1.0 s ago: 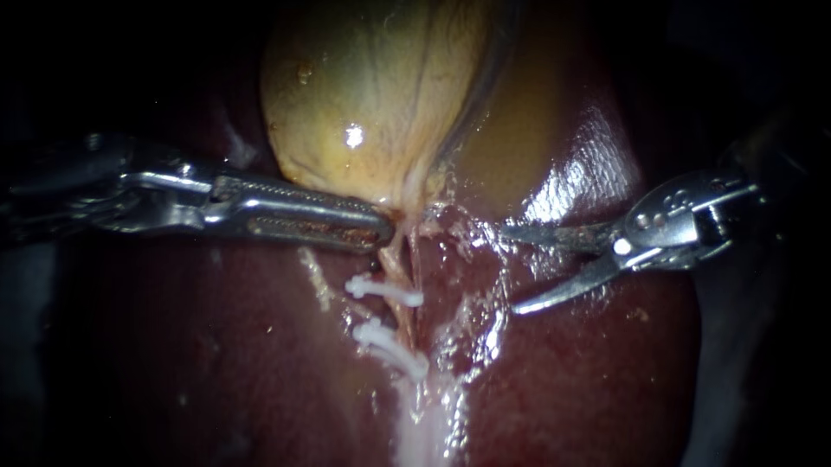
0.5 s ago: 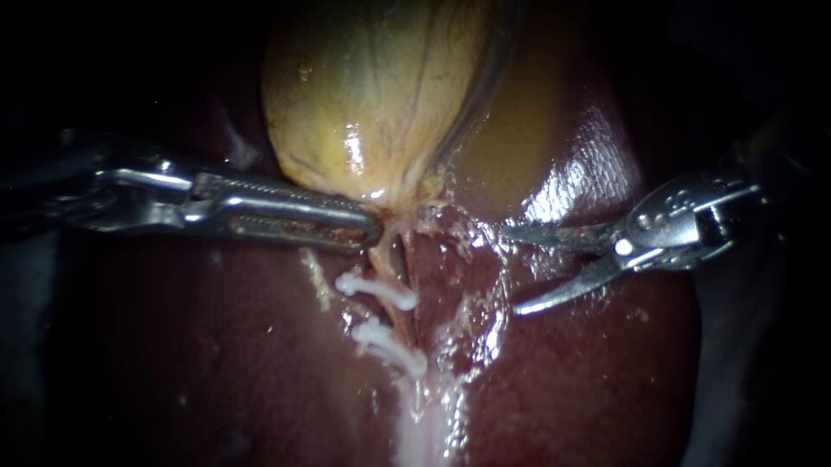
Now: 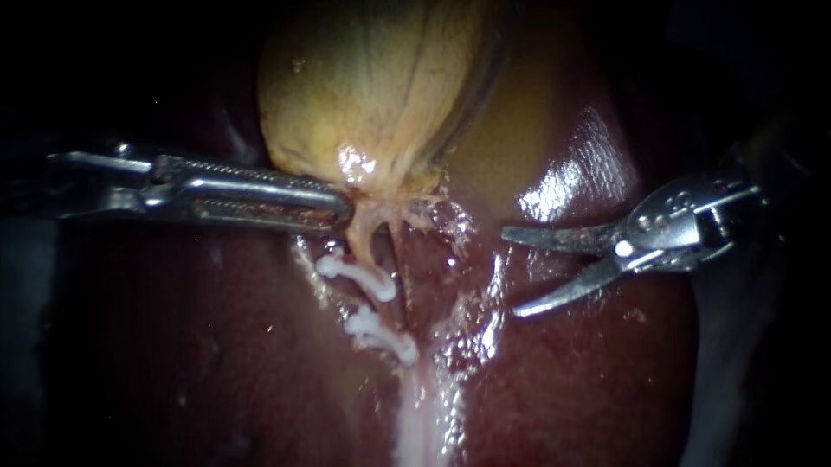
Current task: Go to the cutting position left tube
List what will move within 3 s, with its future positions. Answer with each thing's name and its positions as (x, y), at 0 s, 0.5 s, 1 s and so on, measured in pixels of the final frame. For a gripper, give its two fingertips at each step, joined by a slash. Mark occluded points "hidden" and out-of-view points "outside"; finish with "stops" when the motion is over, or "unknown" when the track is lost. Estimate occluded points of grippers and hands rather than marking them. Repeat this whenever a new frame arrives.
right gripper: (501, 233)/(514, 313) (471, 246)/(483, 326) (415, 266)/(417, 343) (389, 262)/(386, 338) (364, 267)/(359, 341) (348, 282)/(341, 350) (338, 294)/(326, 358)

